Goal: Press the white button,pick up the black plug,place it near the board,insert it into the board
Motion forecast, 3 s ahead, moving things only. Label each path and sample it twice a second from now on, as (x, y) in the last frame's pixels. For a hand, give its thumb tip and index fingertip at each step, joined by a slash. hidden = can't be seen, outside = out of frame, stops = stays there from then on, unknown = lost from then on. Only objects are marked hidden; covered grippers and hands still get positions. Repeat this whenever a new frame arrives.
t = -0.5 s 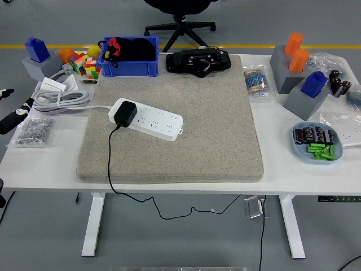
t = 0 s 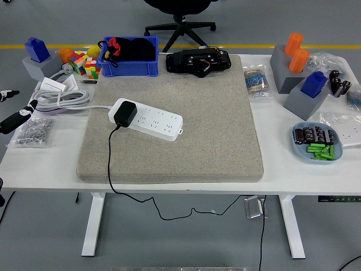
left robot hand: (36, 102)/(19, 92) (37, 99)/(20, 88) (37, 96)/(19, 84) (39, 99)/(23, 88) (43, 101)/(30, 92) (42, 93)/(28, 83) (46, 91)/(32, 81)

